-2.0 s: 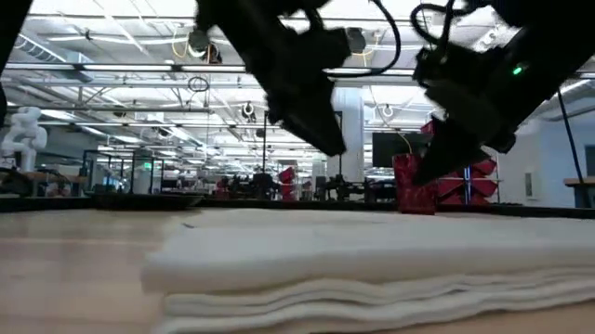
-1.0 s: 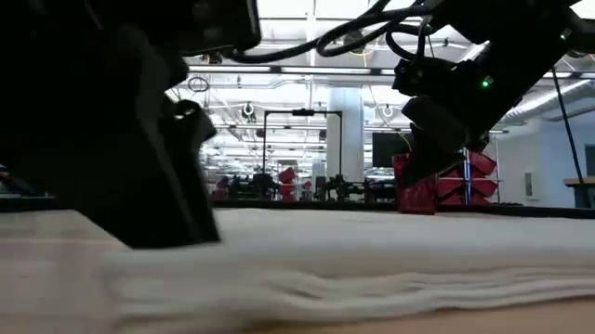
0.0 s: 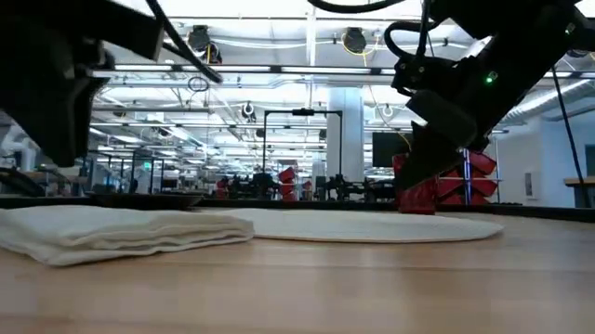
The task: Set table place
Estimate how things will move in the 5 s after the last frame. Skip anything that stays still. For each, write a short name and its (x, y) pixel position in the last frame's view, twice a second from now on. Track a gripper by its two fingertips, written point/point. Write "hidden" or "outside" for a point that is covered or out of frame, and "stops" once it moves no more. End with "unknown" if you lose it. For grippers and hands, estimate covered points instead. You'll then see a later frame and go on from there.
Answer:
folded white cloth napkin: (116, 234) (74, 229) (63, 221) (72, 219) (84, 214) (75, 213) (71, 213) (72, 213) stops
round woven cream placemat: (343, 225) (343, 225) (343, 225) (343, 225) (343, 225) (343, 225) (343, 225) (343, 225) (330, 227) (328, 231) (332, 233)
left gripper: (65, 167)/(82, 160) (13, 217)/(33, 212) (7, 204)/(18, 202) (36, 209)/(57, 207) (60, 206)/(83, 205) (40, 206)/(59, 205) (44, 205)/(61, 205) (71, 204)/(86, 203) (80, 204)/(95, 203) (80, 204)/(95, 203) (117, 187)/(126, 187)
right gripper: (398, 192)/(393, 186) (397, 190)/(392, 185) (390, 186)/(386, 181) (386, 183)/(381, 177) (378, 177)/(374, 172) (380, 179)/(375, 173) (378, 184)/(373, 178) (373, 191)/(368, 186) (351, 226)/(345, 221) (356, 229)/(350, 223) (355, 162)/(349, 154)

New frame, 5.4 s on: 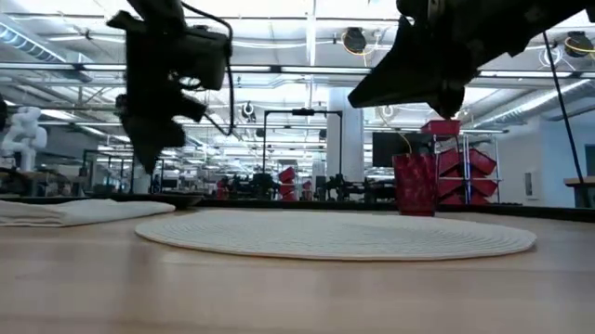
round woven cream placemat: (336, 235) (336, 235) (336, 235) (336, 235) (336, 235) (336, 235) (336, 235) (336, 235) (342, 232) (353, 232) (359, 232)
black plate: (145, 201) (145, 201) (145, 201) (145, 199) (148, 195) (159, 174) (219, 147) (273, 172) (316, 190) (334, 174) (342, 180)
left gripper: (147, 173)/(152, 173) (171, 188)/(190, 197) (170, 192)/(186, 206) (173, 196)/(183, 206) (173, 195)/(181, 203) (167, 187)/(173, 195) (201, 152)/(205, 161) (234, 180)/(240, 173) (276, 195)/(289, 184) (301, 177)/(313, 165) (315, 171)/(327, 158)
right gripper: (353, 108)/(348, 98) (355, 113)/(350, 104) (354, 116)/(349, 107) (356, 118)/(351, 109) (358, 122)/(352, 113) (360, 122)/(354, 114) (370, 129)/(364, 121) (399, 80)/(393, 73) (407, 84)/(401, 76) (405, 99)/(399, 91) (405, 103)/(400, 94)

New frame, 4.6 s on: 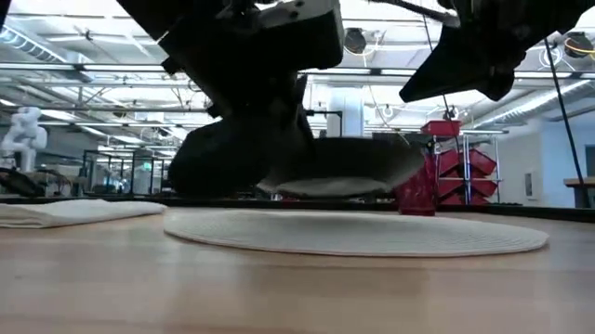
round woven cream placemat: (356, 233) (360, 232) (360, 232) (358, 231) (338, 230) (317, 228) (315, 229) (342, 234) stops
black plate: (337, 169) (344, 183) (350, 197) (349, 211) (332, 210) (316, 210) (314, 211) (334, 212) stops
left gripper: (305, 173)/(316, 160) (318, 171)/(330, 158) (307, 187)/(346, 178) (339, 87)/(349, 81) (249, 100)/(258, 94) (159, 113)/(167, 108) (73, 148)/(86, 147) outside outside outside outside
right gripper: (404, 102)/(399, 94) (405, 103)/(400, 95) (405, 103)/(399, 94) (426, 128)/(418, 115) (438, 175)/(431, 165) (449, 222)/(443, 215) (461, 233)/(454, 227) (497, 232)/(487, 225) (483, 174)/(471, 166) (479, 155)/(466, 147) (478, 154)/(465, 147)

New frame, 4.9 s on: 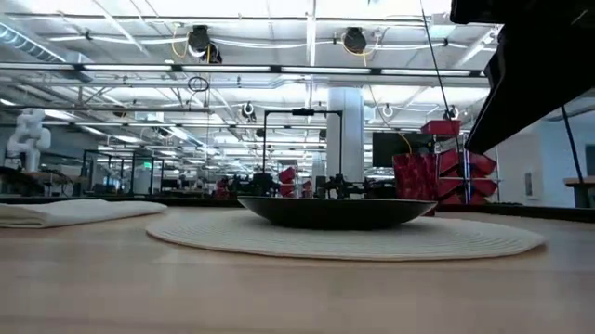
metal spoon: hidden hidden hidden (152, 82) (184, 71) (228, 57) (231, 55) (245, 66) (318, 117) (421, 109) (474, 133)
left gripper: outside outside outside (163, 87)/(170, 82) (195, 75)/(203, 69) (239, 59)/(247, 52) (241, 60)/(248, 53) (235, 58)/(243, 51) (210, 48)/(218, 42) outside outside
right gripper: (478, 154)/(465, 147) (479, 154)/(467, 147) (463, 143)/(453, 137) (484, 55)/(460, 50) (462, 18)/(435, 8) (413, 13)/(390, 0) (365, 8)/(352, 0) (335, 15)/(329, 11) (384, 61)/(378, 53) (478, 59)/(471, 51) (508, 77)/(500, 70)

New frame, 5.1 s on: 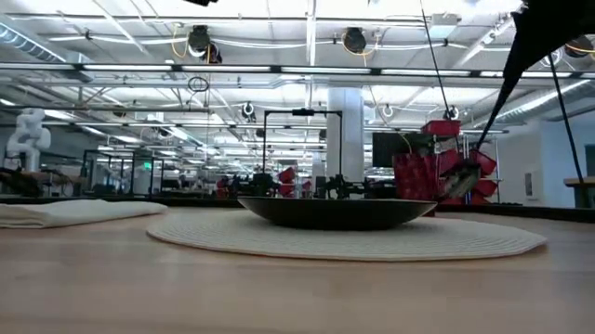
metal spoon: (482, 139) (462, 104) (478, 119) (494, 135) (508, 128) hidden hidden (518, 125) (471, 131) (534, 154) (509, 156)
left gripper: outside (232, 31)/(238, 24) (234, 44)/(239, 38) (235, 58)/(241, 51) (237, 61)/(242, 56) (238, 61)/(243, 55) (239, 59)/(244, 54) (240, 66)/(245, 60) (239, 76)/(244, 70) (239, 73)/(244, 67) (242, 71)/(247, 65)
right gripper: (511, 82)/(503, 74) (489, 46)/(482, 40) (500, 67)/(492, 61) (511, 87)/(502, 83) (534, 54)/(522, 49) outside (530, 63)/(521, 55) (510, 31)/(499, 27) (500, 61)/(490, 55) (571, 80)/(561, 73) (561, 100)/(552, 92)

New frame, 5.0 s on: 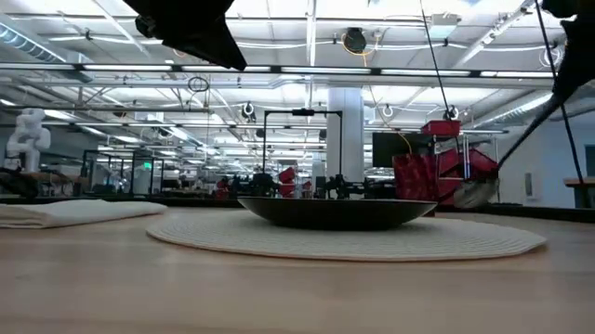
metal spoon: (509, 156) (534, 175) (536, 186) (538, 197) (540, 207) (541, 211) (542, 214) (544, 217) (546, 220) stops
left gripper: (242, 71)/(247, 65) (242, 71)/(248, 65) (240, 76)/(246, 70) (239, 81)/(244, 75) stops
right gripper: (561, 100)/(552, 92) (588, 139)/(580, 133) (591, 162)/(586, 156) (593, 184)/(593, 179) (593, 208)/(593, 204) (593, 225)/(593, 220) (585, 224)/(581, 221) (569, 224)/(559, 223) (554, 224)/(536, 224) (558, 225)/(543, 225) (567, 227)/(557, 225)

